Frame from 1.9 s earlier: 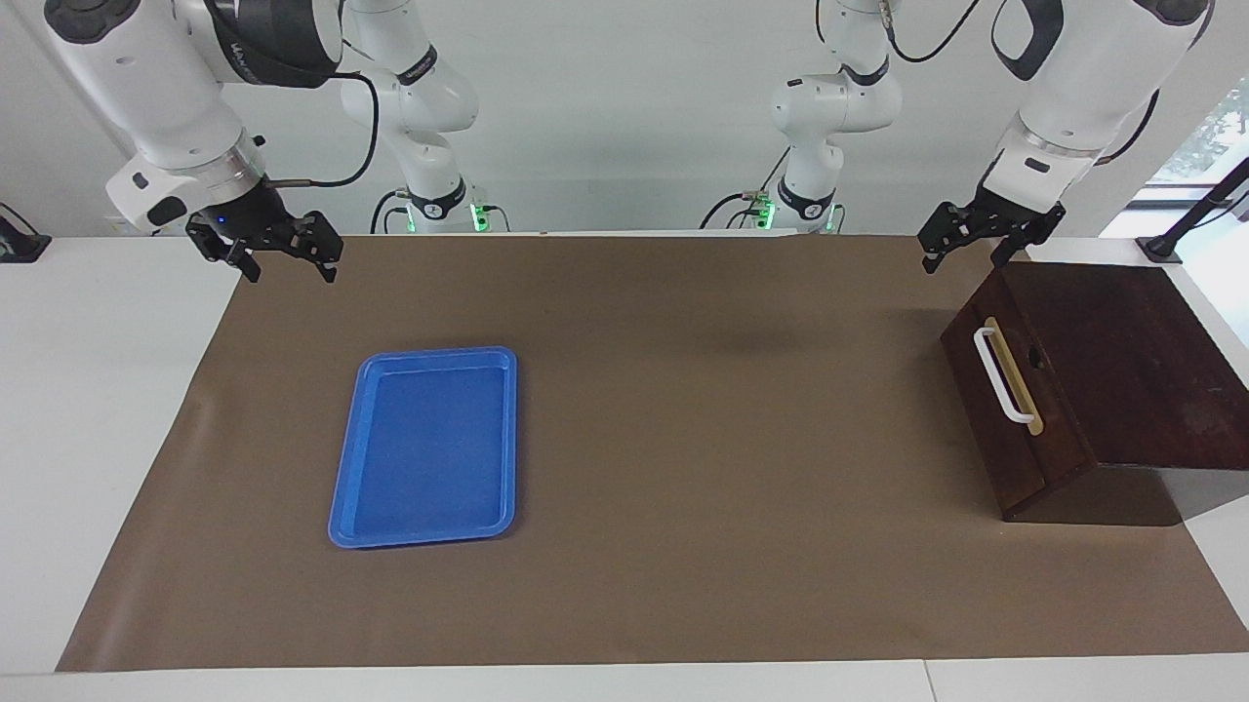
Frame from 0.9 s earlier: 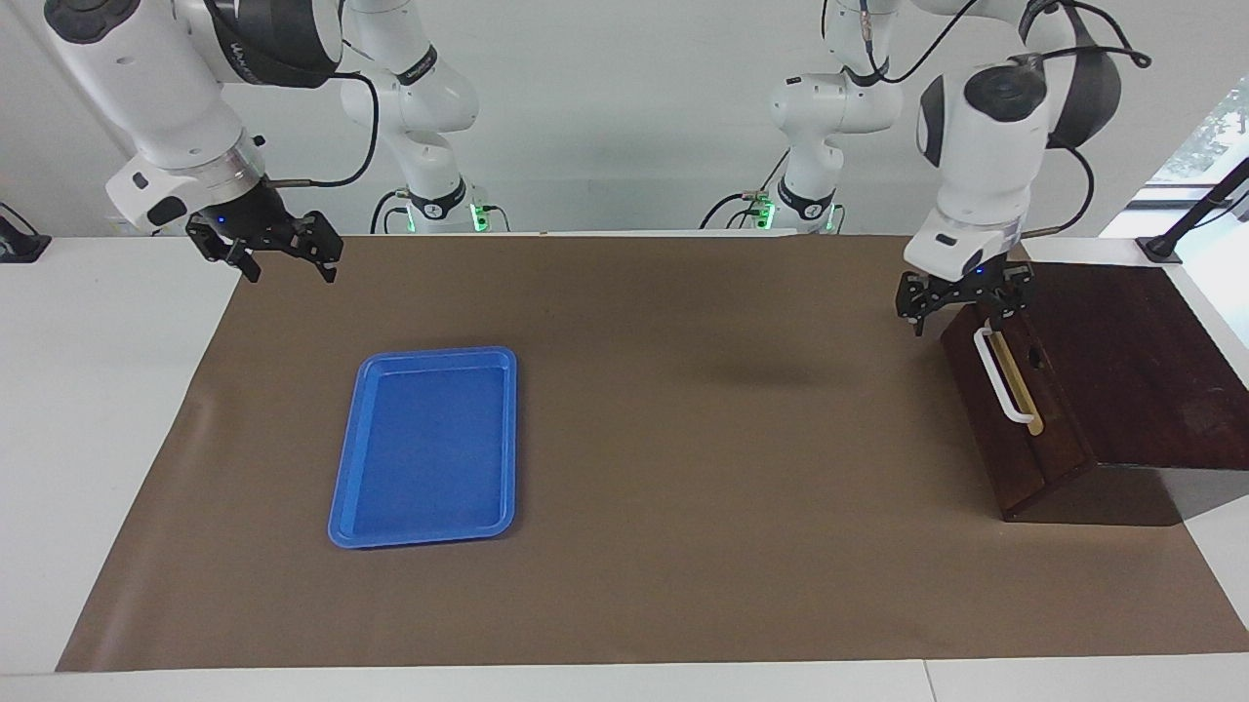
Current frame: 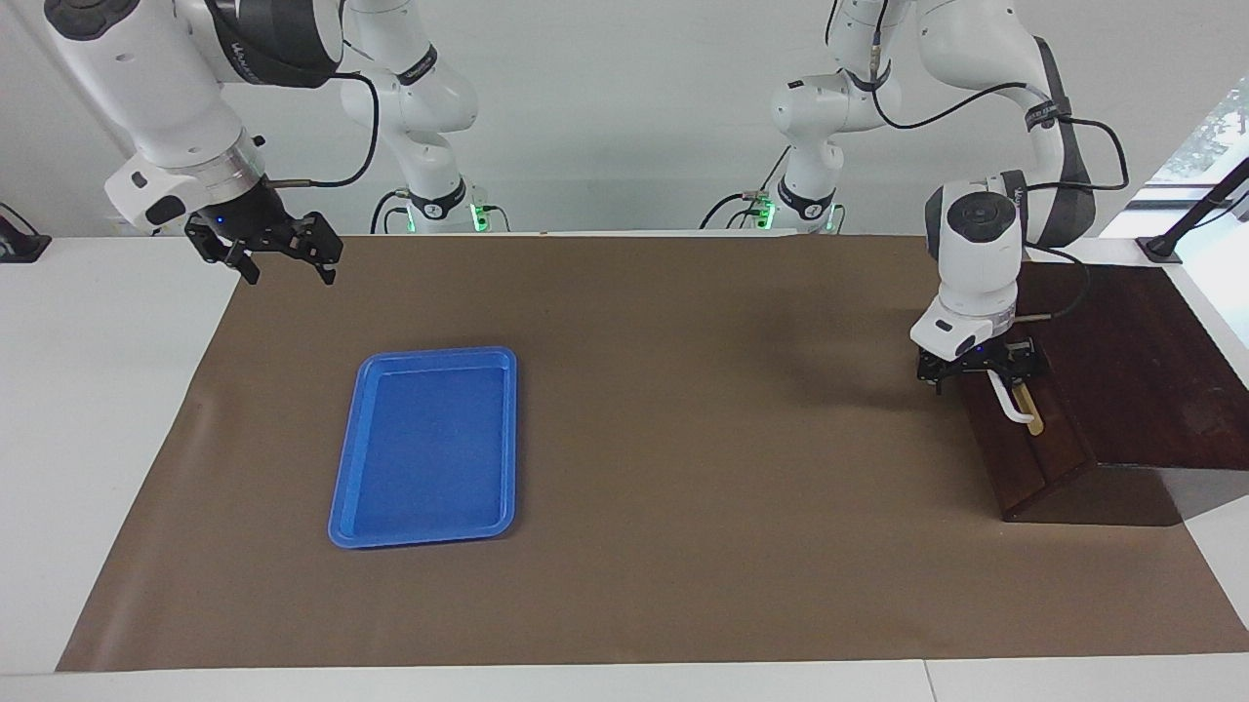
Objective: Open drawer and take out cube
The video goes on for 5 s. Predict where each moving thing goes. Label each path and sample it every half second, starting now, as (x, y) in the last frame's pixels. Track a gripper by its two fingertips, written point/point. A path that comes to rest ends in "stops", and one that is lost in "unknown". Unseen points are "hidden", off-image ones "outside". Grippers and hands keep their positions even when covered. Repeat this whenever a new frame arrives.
wooden drawer with white handle: (1085, 380) (1058, 380) (986, 380) stops
yellow cube: hidden (1027, 376) (957, 374) (954, 374) (952, 374) (952, 374) (952, 374) (945, 351) (867, 311) (744, 287) (669, 294)
left gripper: (254, 283)/(330, 283) (256, 285)/(332, 285) (256, 285)/(332, 285) (257, 285)/(333, 285) (258, 285)/(334, 285) (258, 285)/(334, 285) (258, 285)/(334, 285) (261, 283)/(336, 283) (282, 284)/(350, 291) (350, 297)/(384, 315) (420, 323)/(437, 340)
right gripper: (937, 392)/(1013, 386) (904, 397)/(980, 392) (830, 396)/(904, 390) (897, 383)/(939, 375) (965, 371)/(975, 359) (979, 392)/(965, 343) (974, 401)/(953, 351) (965, 375)/(951, 332) (881, 334)/(880, 302) (751, 312)/(758, 284) (671, 316)/(674, 288)

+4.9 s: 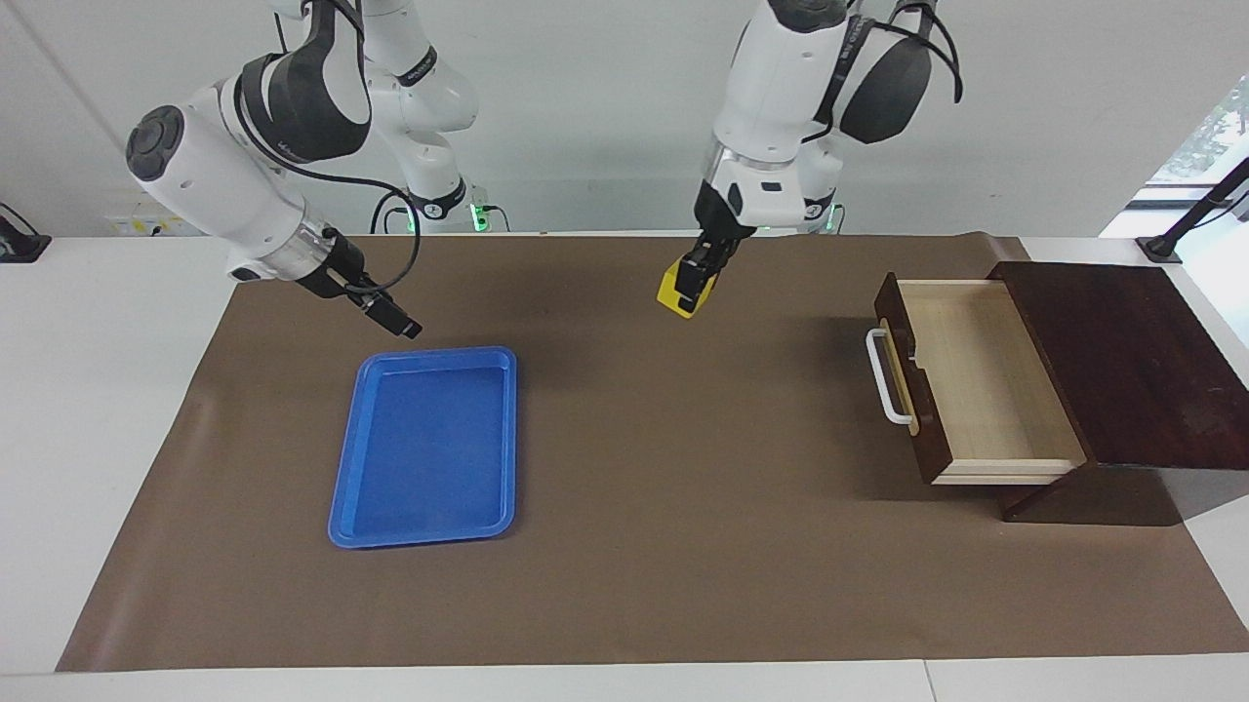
yellow cube: (683, 289) (621, 312) (621, 320) (614, 322) (607, 324) (601, 326) (599, 326) (598, 326) (595, 326) (597, 326) (583, 334)
left gripper: (400, 328)/(418, 335) (489, 306)/(503, 355) (505, 302)/(517, 357) (532, 302)/(545, 357) (559, 302)/(573, 357) (584, 302)/(597, 356) (594, 301)/(603, 353) (590, 305)/(601, 352) (584, 310)/(599, 349) (585, 311)/(601, 349) (571, 320)/(588, 358)
right gripper: (685, 310)/(689, 283) (625, 336)/(623, 305) (634, 343)/(630, 308) (629, 344)/(622, 311) (623, 345)/(614, 314) (619, 345)/(607, 316) (619, 345)/(607, 316) (618, 345)/(607, 316) (617, 345)/(605, 316) (625, 351)/(615, 321) (702, 387)/(688, 351)

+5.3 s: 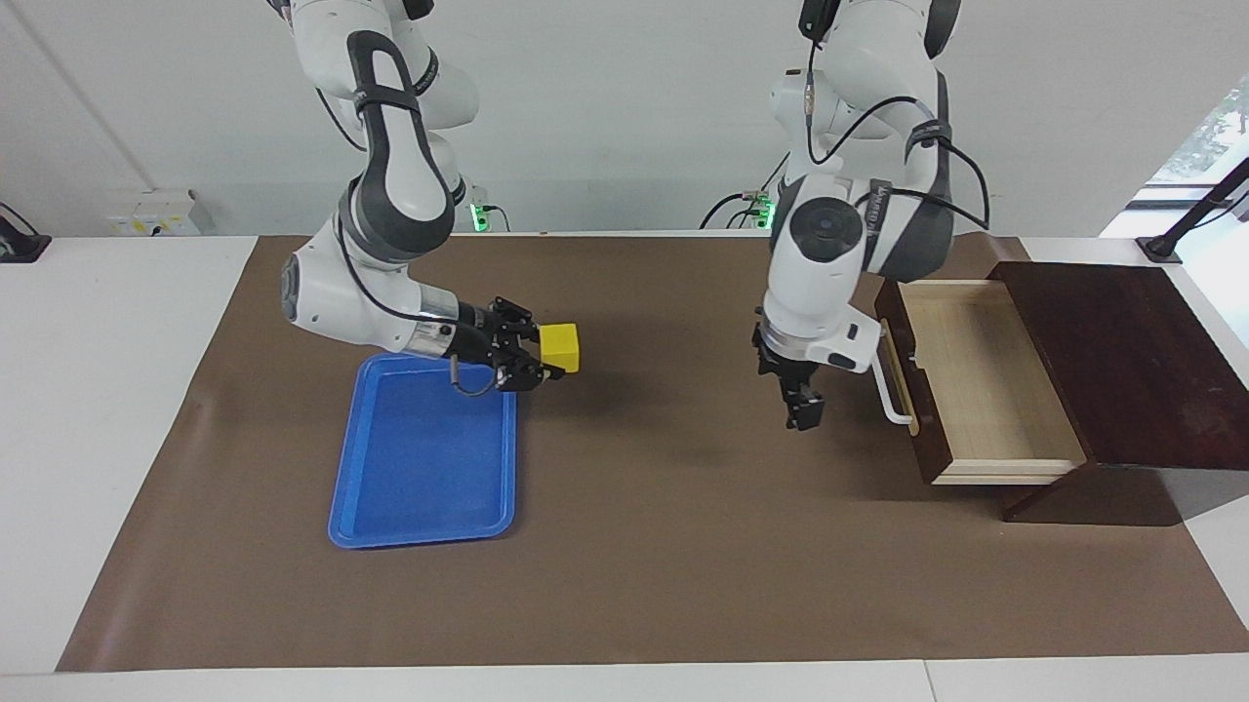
wooden drawer with white handle: (978, 382) (1000, 384) (1045, 385) (1085, 382) stops
yellow cube: (558, 347) (498, 386) (477, 403) stops
left gripper: (544, 331)/(564, 372) (483, 369)/(502, 410) (463, 386)/(481, 426) (466, 380)/(482, 420) (471, 373)/(478, 420) (466, 360)/(469, 415) (438, 350)/(446, 389) (378, 339)/(406, 349) (301, 307)/(373, 308) (256, 263)/(337, 256) (255, 271)/(333, 265)
right gripper: (802, 429)/(779, 388) (921, 447)/(892, 396) (1005, 449)/(974, 394) (1025, 425)/(1009, 377) (990, 362)/(998, 330) (963, 285)/(1006, 274) (944, 249)/(1017, 247) (943, 237)/(1016, 233) stops

